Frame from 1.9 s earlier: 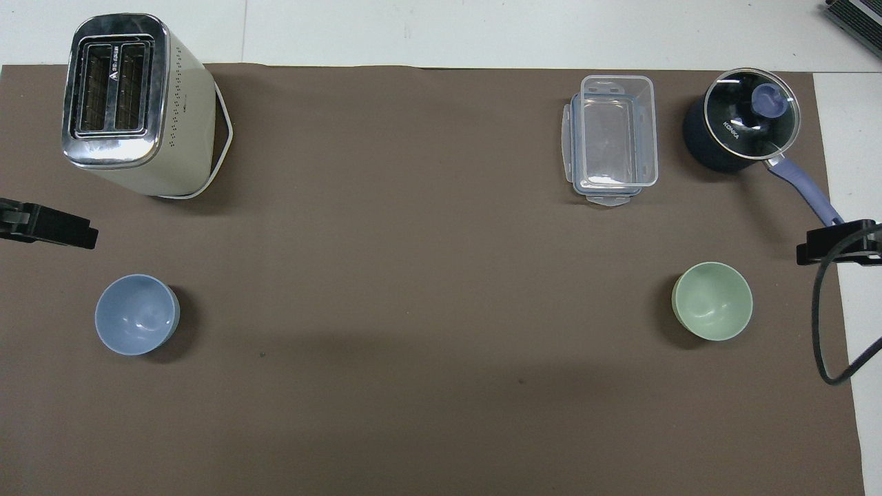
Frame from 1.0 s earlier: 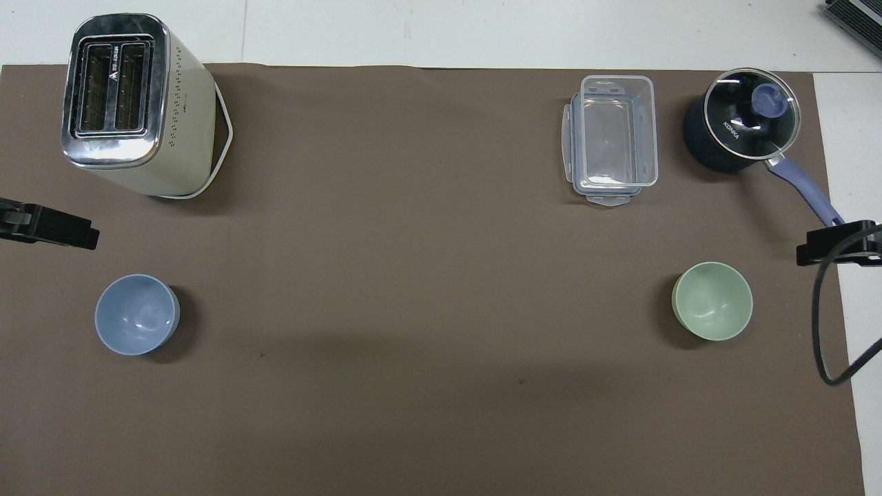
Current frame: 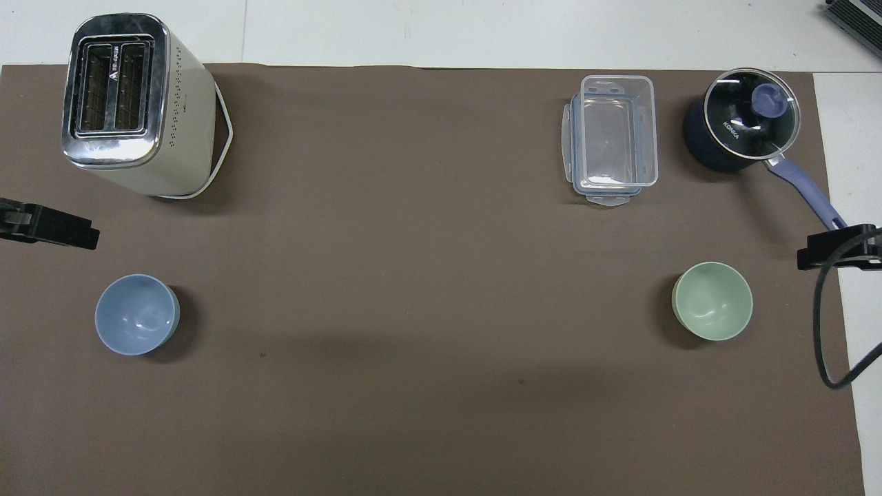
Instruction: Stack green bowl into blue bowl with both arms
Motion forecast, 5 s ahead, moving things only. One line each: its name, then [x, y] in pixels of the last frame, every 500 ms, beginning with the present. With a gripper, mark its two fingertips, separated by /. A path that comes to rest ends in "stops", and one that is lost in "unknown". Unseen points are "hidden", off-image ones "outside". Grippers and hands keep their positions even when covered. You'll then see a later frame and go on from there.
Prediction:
robot's left gripper: [87, 238]/[8, 227] [87, 237]/[8, 227] [87, 238]/[8, 227] [87, 238]/[8, 227] [87, 238]/[8, 228] [76, 240]/outside [60, 259]/outside [79, 280]/[19, 271] [85, 301]/[35, 289] [98, 303]/[53, 291] [118, 300]/[78, 291]

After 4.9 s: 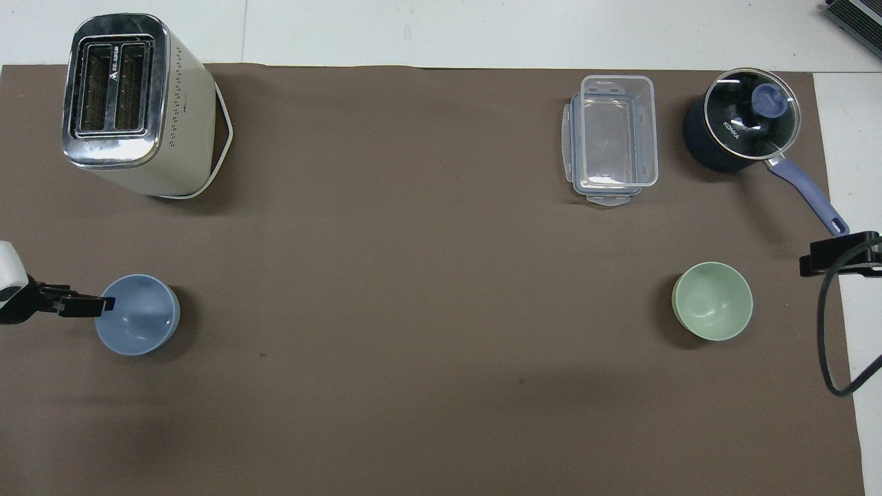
blue bowl: [136, 314] [136, 314] [132, 313] [152, 311] [218, 303] [309, 300] [417, 314] [420, 317] stops
robot's left gripper: [116, 300]/[76, 291] [115, 301]/[97, 298] [108, 302]/[106, 302] [103, 304]/[101, 303] [218, 289]/[216, 289] [327, 291]/[325, 291] [391, 312]/[389, 312] [388, 313]/[386, 313] [398, 310]/[370, 311] [351, 285]/[300, 285] [238, 262]/[179, 251]

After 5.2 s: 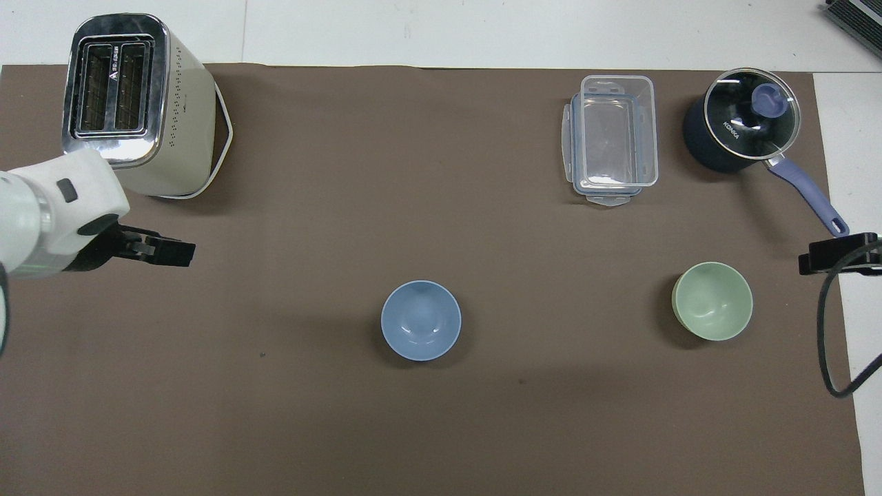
green bowl: [712, 300] [712, 300] [712, 300] [712, 300] [712, 300] [707, 302] [711, 290] [650, 265] [562, 265] [472, 280] [425, 291]
robot's left gripper: [181, 247]/[116, 231] [71, 218]/outside [76, 220]/outside [78, 240]/[1, 227] stops
robot's right gripper: outside/[806, 263] [851, 255]/[785, 255] [792, 265]/[739, 270] [779, 291]/[730, 297] [770, 296]/[727, 301] [741, 298]/[737, 298] [746, 284]/[744, 284] [698, 257]/[696, 257] [595, 266]/[593, 266] [507, 286]/[505, 286] [463, 298]/[460, 298]

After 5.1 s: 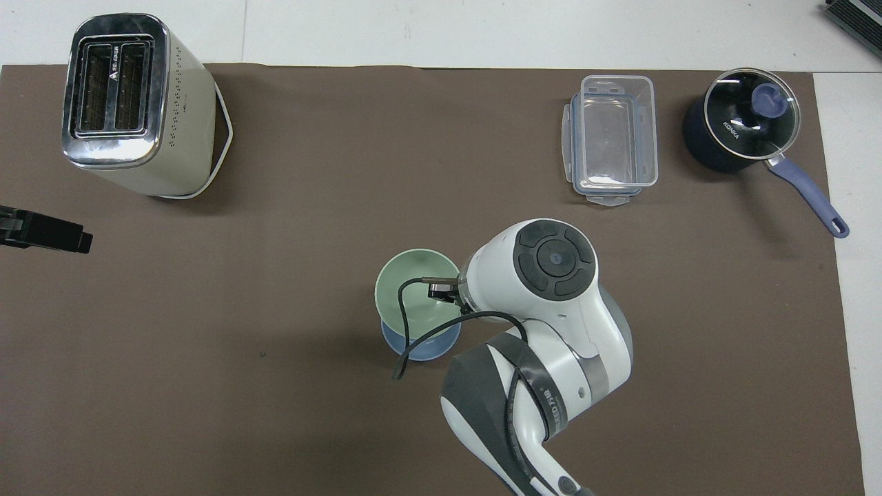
green bowl: [419, 292] [412, 299] [415, 310] [416, 316] stops
robot's right gripper: [460, 300]/[458, 300] [458, 313]/[456, 313] [456, 320]/[454, 320] [457, 320]/[454, 320] [457, 320]/[455, 320] [456, 325]/[454, 325] [457, 325]/[455, 325] [456, 319]/[454, 318] [467, 318]/[443, 317] [507, 307]/[453, 302] [608, 257]/[546, 246]

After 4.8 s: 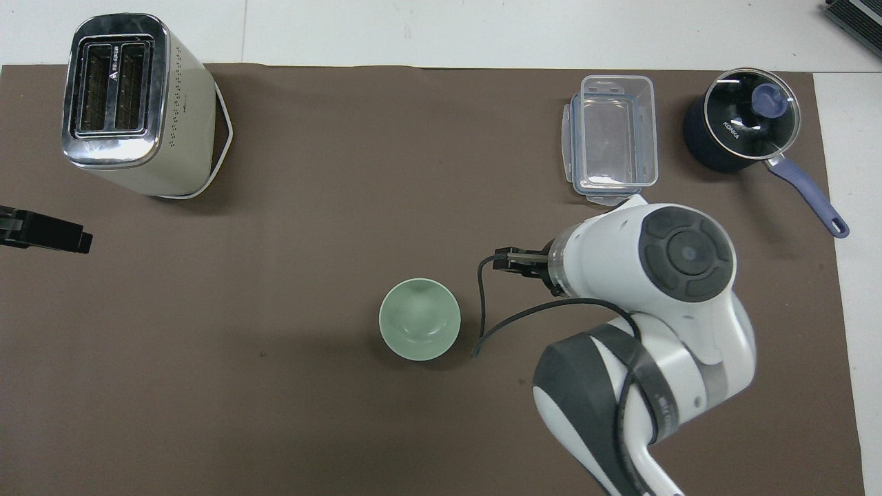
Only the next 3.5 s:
robot's right gripper: [565, 274]/[507, 265] [684, 252]/[616, 240] [813, 262]/[735, 249] outside/[818, 258] outside/[801, 264] outside/[804, 265] outside/[809, 264] outside/[808, 259]

